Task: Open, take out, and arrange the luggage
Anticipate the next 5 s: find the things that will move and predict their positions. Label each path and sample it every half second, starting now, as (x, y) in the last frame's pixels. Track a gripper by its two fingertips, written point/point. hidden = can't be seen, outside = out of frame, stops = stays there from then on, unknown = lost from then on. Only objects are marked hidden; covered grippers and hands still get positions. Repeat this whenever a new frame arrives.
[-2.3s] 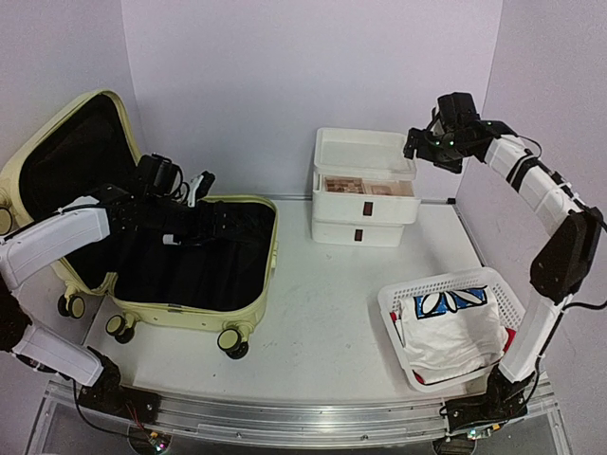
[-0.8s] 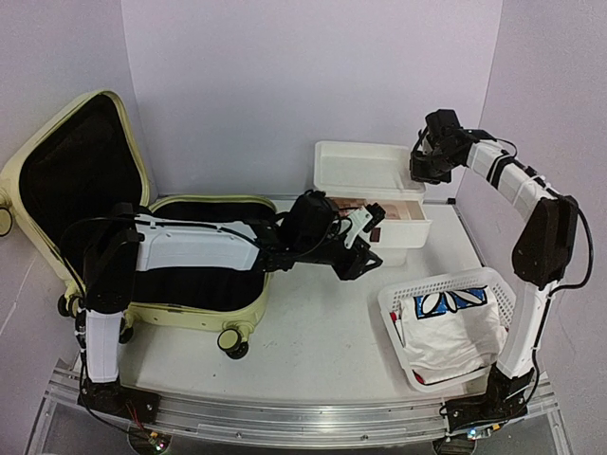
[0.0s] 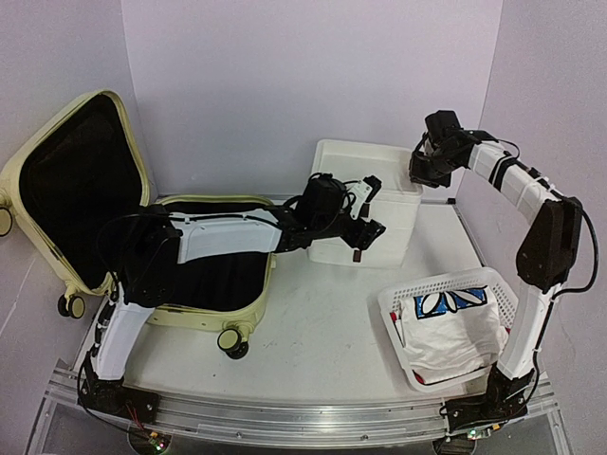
white middle drawer: (361, 225) (361, 226) (360, 227) (359, 228) (357, 231) (355, 234) (352, 238) (346, 245) stops
robot's left gripper: (359, 213)/(381, 230) (327, 236)/(351, 243) (328, 241)/(357, 247) (339, 239)/(361, 245) (346, 233)/(361, 238) (350, 238)/(350, 238) (339, 250)/(339, 250) (332, 262)/(332, 262) (311, 264)/(331, 275) (186, 205)/(217, 192) (174, 221)/(189, 200)

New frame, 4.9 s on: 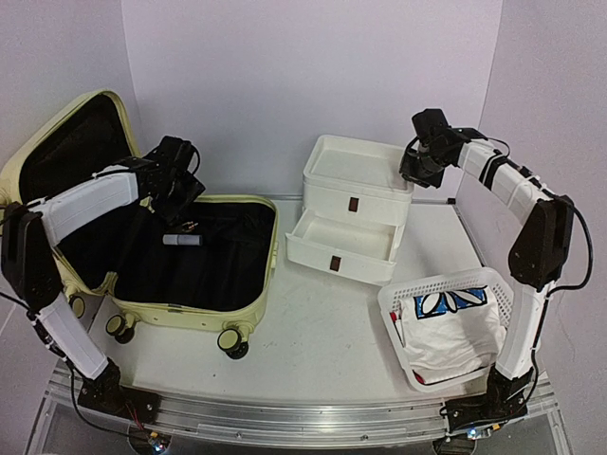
gold-capped perfume bottle: (179, 228) (179, 228) (179, 228) (180, 227) (195, 203) (283, 206) (333, 228) (334, 237) (335, 244) stops
robot's left gripper: (176, 214)/(194, 193) (174, 219)/(183, 199) (182, 234)/(188, 218) (182, 234)/(185, 225) (184, 214)/(189, 204) (285, 205)/(294, 193) (333, 248)/(341, 259) (325, 230)/(324, 244) (330, 232)/(326, 244) (332, 216)/(327, 244) (306, 154)/(326, 169)

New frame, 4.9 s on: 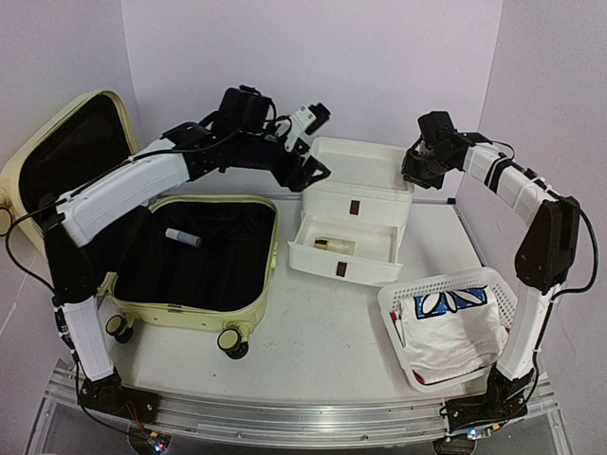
white plastic drawer cabinet: (357, 203) (357, 203) (357, 201) (366, 196) (363, 197) (357, 202) (355, 203) (354, 203) (351, 201) (347, 198) (346, 195)
white top drawer with palettes: (357, 198) (357, 198) (357, 196) (364, 190) (361, 191) (355, 197) (353, 199) (351, 199) (347, 195) (341, 190) (340, 187)
white middle drawer: (347, 251) (347, 251) (345, 248) (352, 238) (352, 233) (346, 242) (344, 244) (344, 241) (345, 221) (338, 216) (338, 212)
robot's left gripper: (309, 153)/(329, 176) (318, 263)/(331, 259) (328, 258)/(334, 255) (335, 250)/(347, 243) (345, 230)/(362, 224) (340, 225)/(363, 223) (325, 244)/(328, 242) (330, 251)/(335, 250) (334, 232)/(346, 229) (309, 244)/(330, 253) (313, 241)/(334, 253)
robot's right gripper: (405, 177)/(410, 180) (405, 177)/(410, 180) (405, 177)/(411, 180) (414, 175)/(419, 178) (412, 177)/(418, 181) (406, 183)/(411, 187) (405, 183)/(411, 187) (404, 183)/(409, 188) (400, 182)/(405, 188) (395, 178)/(399, 185) (404, 175)/(404, 175)

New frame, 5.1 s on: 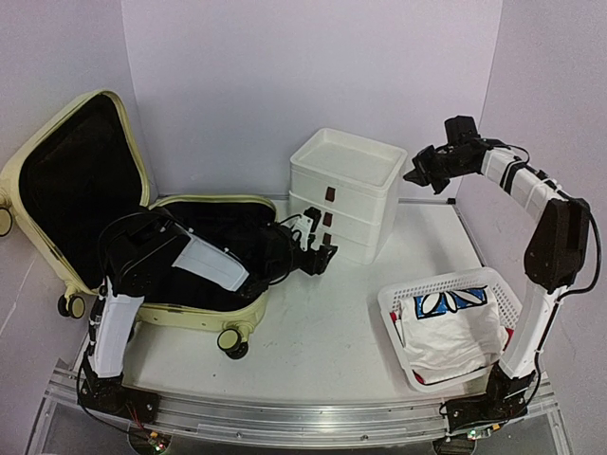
robot's left gripper: (313, 238)/(334, 249) (302, 230)/(323, 240) (232, 183)/(259, 192) (176, 197)/(203, 209) (164, 208)/(194, 222) (165, 209)/(196, 224) (158, 213)/(192, 232) (167, 217)/(201, 238) (166, 217)/(200, 236) stops
robot's right gripper: (405, 177)/(405, 178) (408, 187)/(426, 197) (344, 241)/(350, 236) (330, 240)/(331, 240) (334, 247)/(338, 236) (331, 282)/(327, 259) (332, 254)/(318, 231) (335, 252)/(319, 235) (338, 254)/(321, 244) (334, 248)/(325, 243) (330, 246)/(329, 245)

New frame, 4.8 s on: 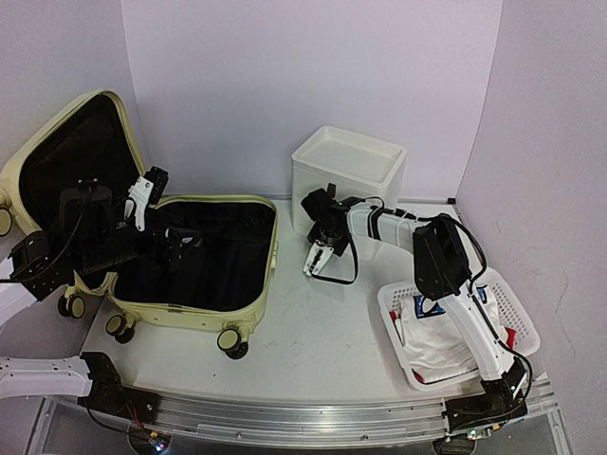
white top drawer with palettes: (340, 183) (348, 190) (351, 193) stops
white middle drawer: (340, 208) (347, 214) (349, 218) stops
white bottom drawer: (337, 230) (343, 239) (341, 261) (340, 267) stops
pale lavender cosmetic tube: (183, 238) (183, 238) (183, 238) (183, 238) (183, 238) (183, 238) (183, 238) (183, 239) (213, 206) (257, 210) (302, 232)
robot's left gripper: (164, 216)/(198, 235) (164, 215)/(196, 233) (170, 220)/(201, 235) (179, 227)/(212, 240) (163, 222)/(199, 214) (175, 244)/(195, 226) (178, 249)/(190, 231) (181, 247)/(186, 237) (193, 214)/(201, 206) (291, 209)/(294, 220) (335, 244)/(332, 256)
robot's right gripper: (329, 245)/(329, 245) (335, 253)/(334, 252) (332, 290)/(331, 289) (334, 304)/(319, 269) (348, 284)/(372, 250) (374, 291)/(404, 262) (396, 292)/(427, 263) (400, 295)/(430, 266) (404, 291)/(436, 263) (425, 275)/(463, 254) (431, 275)/(468, 257)

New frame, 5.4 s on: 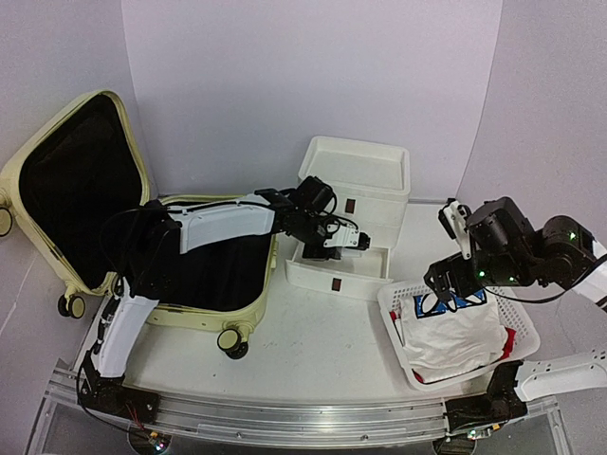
white bottom drawer: (340, 267) (340, 268) (340, 269) (340, 269) (340, 269) (340, 264) (345, 249) (346, 245) stops
robot's left gripper: (341, 248)/(339, 259) (336, 252)/(334, 270) (329, 205)/(331, 230) (247, 169)/(261, 201) (192, 174)/(210, 212) (194, 187)/(213, 224) (193, 185)/(212, 222) (193, 185)/(212, 222) (201, 191)/(221, 225) (158, 133)/(190, 139) (58, 68)/(88, 63)
robot's right gripper: (426, 279)/(464, 261) (425, 280)/(463, 262) (416, 278)/(453, 255) (370, 310)/(378, 275) (343, 325)/(333, 291) (341, 311)/(331, 279) (345, 286)/(338, 253) (344, 281)/(338, 248) (337, 246)/(348, 206) (422, 206)/(461, 202) (541, 144)/(577, 151)

